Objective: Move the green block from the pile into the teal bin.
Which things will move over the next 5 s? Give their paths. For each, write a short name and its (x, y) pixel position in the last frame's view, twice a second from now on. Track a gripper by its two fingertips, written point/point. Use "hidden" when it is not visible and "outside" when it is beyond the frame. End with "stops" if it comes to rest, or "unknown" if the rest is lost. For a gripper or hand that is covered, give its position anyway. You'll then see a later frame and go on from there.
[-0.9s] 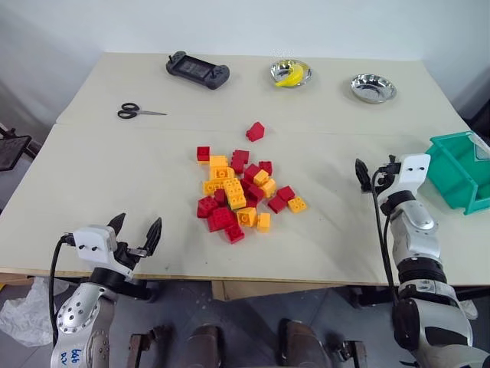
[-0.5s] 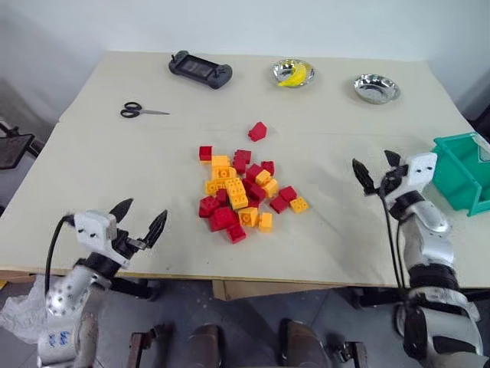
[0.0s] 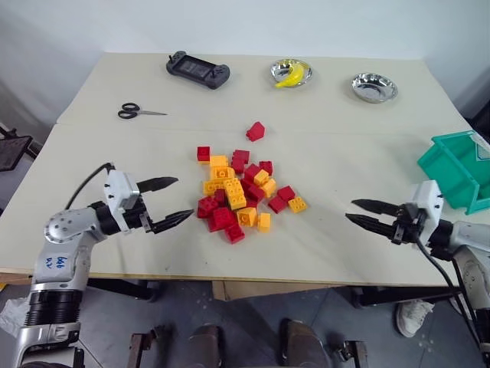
green block: hidden hidden (234, 197) (228, 198) (230, 197) (229, 198) (228, 198) (225, 198) (244, 170) (352, 186) (387, 198)
long yellow block: (234, 193) (237, 188) (237, 164) (234, 156) (237, 155) (235, 155) (235, 155) (231, 155) (235, 155) (235, 155) (240, 155)
small red block: (207, 205) (209, 203) (202, 199) (186, 190) (187, 187) (185, 188) (185, 188) (181, 189) (186, 188) hidden hidden
left gripper: (178, 179)/(194, 211) (182, 190)/(199, 218) (167, 191)/(189, 217) (169, 189)/(190, 214) (165, 195)/(186, 222) (171, 201)/(190, 230) (174, 202)/(193, 230) (174, 202)/(194, 229) (194, 194)/(212, 227) (238, 177)/(255, 213) (248, 176)/(264, 212)
right gripper: (345, 215)/(351, 202) (257, 209)/(258, 206) (243, 183)/(245, 180) (238, 190)/(239, 187) (305, 207)/(306, 201) (284, 203)/(289, 175) (242, 203)/(247, 170) (222, 209)/(226, 184) (236, 182)/(242, 158) (339, 192)/(354, 176) (370, 203)/(392, 188)

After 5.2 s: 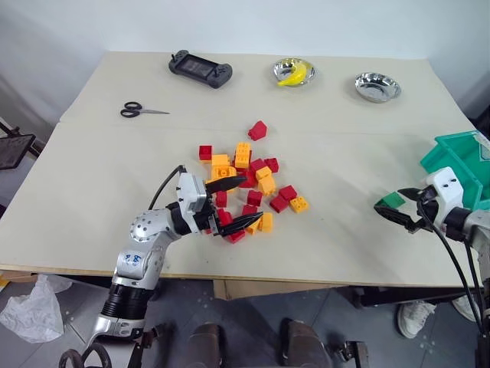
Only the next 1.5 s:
green block: (391, 202) (411, 188) (485, 147) (482, 175)
left gripper: (247, 178)/(263, 213) (256, 176)/(272, 212) (283, 163)/(299, 201) (275, 171)/(291, 207)
right gripper: (374, 207)/(397, 191) (393, 192)/(413, 181) (469, 145)/(479, 137) outside

